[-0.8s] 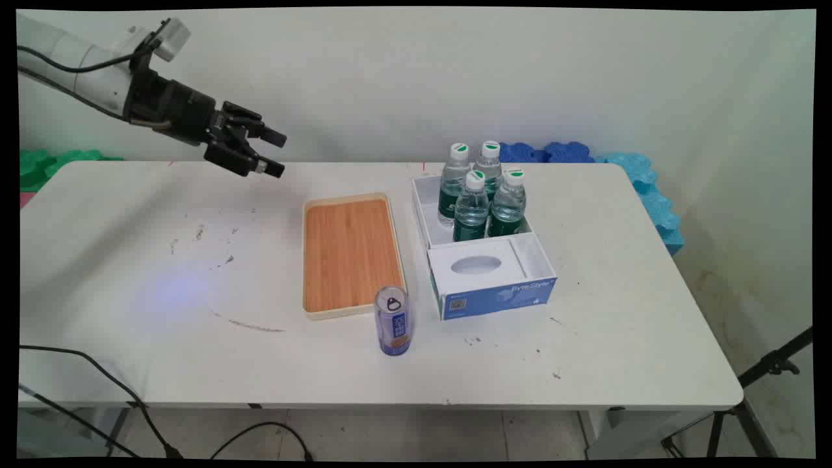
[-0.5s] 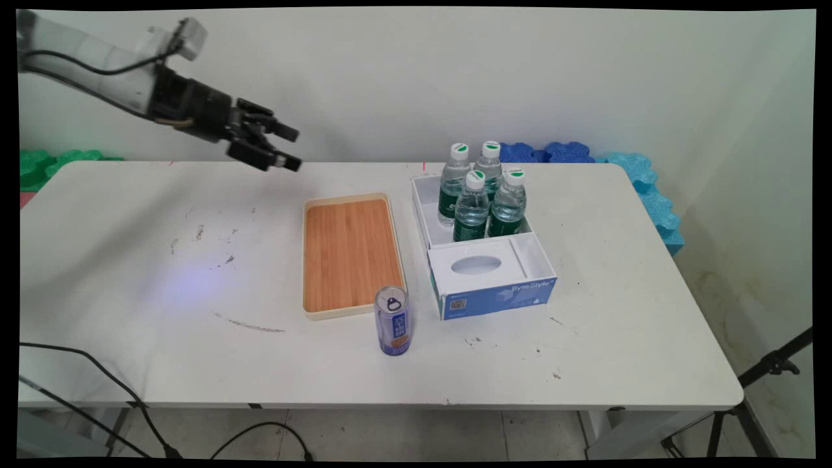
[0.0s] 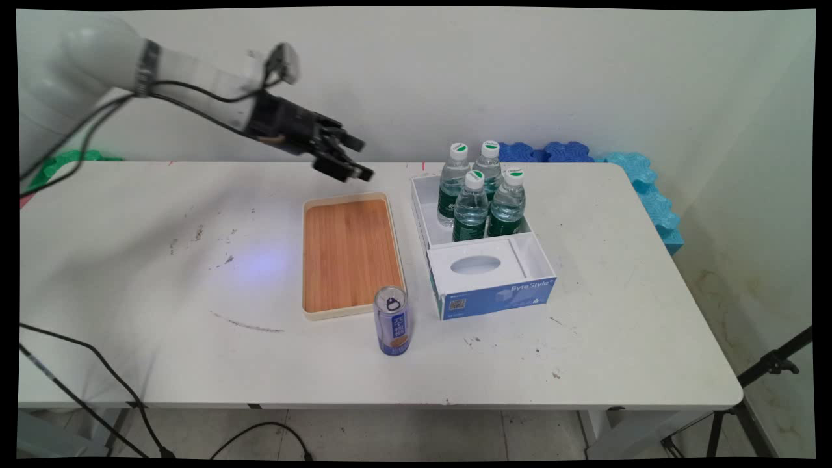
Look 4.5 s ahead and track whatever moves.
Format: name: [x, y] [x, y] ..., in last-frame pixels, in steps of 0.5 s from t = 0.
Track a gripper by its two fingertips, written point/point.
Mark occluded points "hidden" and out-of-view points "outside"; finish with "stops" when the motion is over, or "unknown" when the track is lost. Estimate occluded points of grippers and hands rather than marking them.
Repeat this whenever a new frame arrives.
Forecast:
clear water bottle with green label: [454, 186] [454, 186] [454, 186] [454, 186] [457, 184] [443, 163] [411, 159] [365, 173] [347, 202] [355, 232]
black robot gripper: [372, 175]/[363, 146] [419, 185]/[409, 157] [447, 196]/[434, 165] [455, 201]/[447, 172] [458, 197]/[453, 174] [445, 177]/[440, 154] [412, 174]/[408, 149] [362, 187]/[360, 161] [341, 215]/[339, 187] [348, 246]/[346, 216]

